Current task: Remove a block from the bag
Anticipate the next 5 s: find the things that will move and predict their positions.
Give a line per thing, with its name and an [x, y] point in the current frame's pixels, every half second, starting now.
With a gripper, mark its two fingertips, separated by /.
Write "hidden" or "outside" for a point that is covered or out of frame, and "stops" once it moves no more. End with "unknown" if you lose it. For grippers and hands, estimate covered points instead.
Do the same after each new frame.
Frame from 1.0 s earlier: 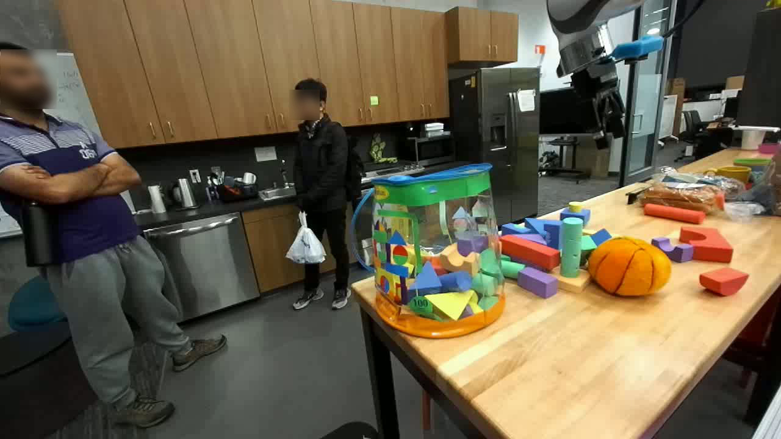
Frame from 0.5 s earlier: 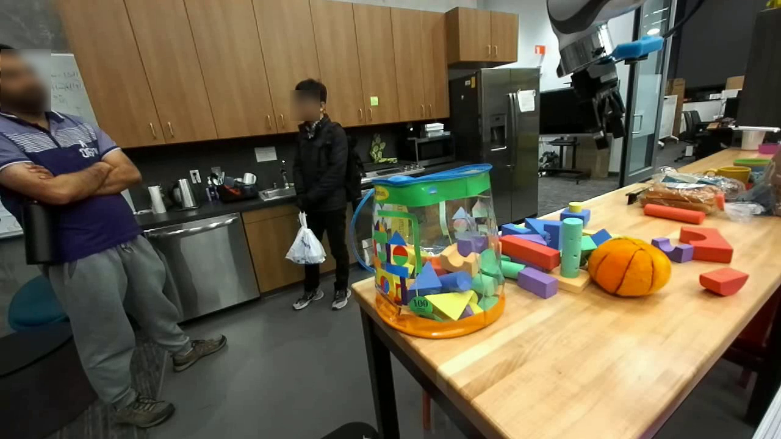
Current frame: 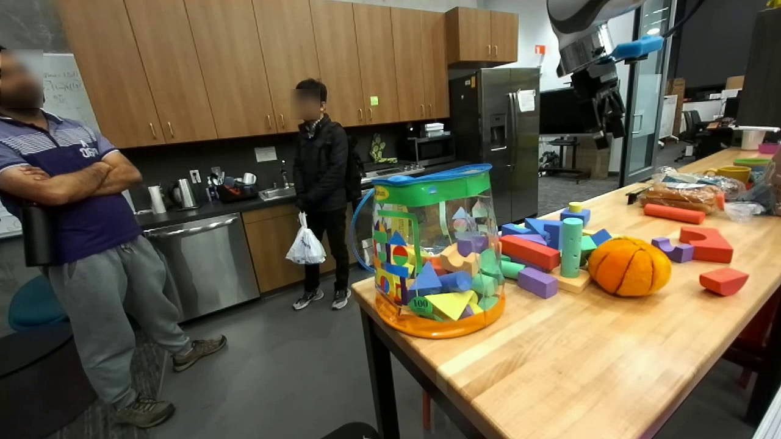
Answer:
gripper: [621, 139]/[606, 149] [615, 134]/[601, 146] [575, 99]/[562, 117] [519, 84]/[507, 107] [468, 121]/[456, 145] [447, 205]/[436, 233] [447, 228]/[437, 258] [452, 205]/[439, 233] [448, 156]/[431, 182] [432, 175]/[416, 201] [433, 192]/[417, 219]

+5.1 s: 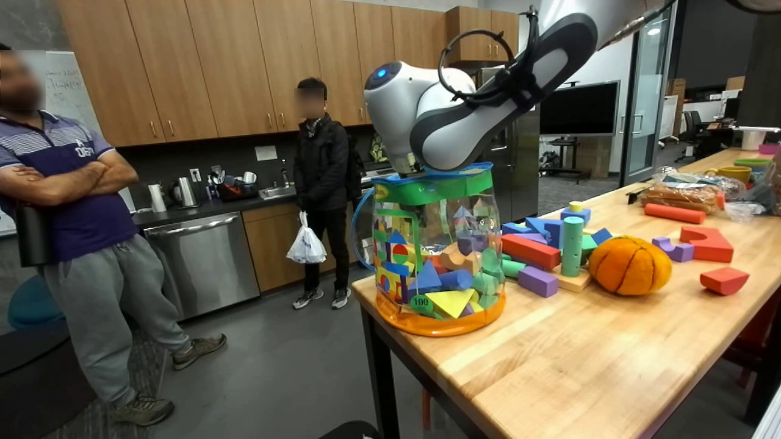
purple foam block: [472, 244] [472, 244] [475, 247] [476, 245] [473, 240] [471, 234] [471, 207] [471, 178] [486, 158] [518, 165] [542, 187]
gripper: [439, 199]/[423, 226] [462, 222]/[449, 248] [481, 236]/[472, 258] [493, 250]/[490, 259] [493, 250]/[491, 258] [486, 225]/[483, 233] [475, 186]/[471, 193] [462, 157]/[456, 165] [489, 142]/[481, 149] [526, 159]/[517, 165] [556, 184]/[545, 189]

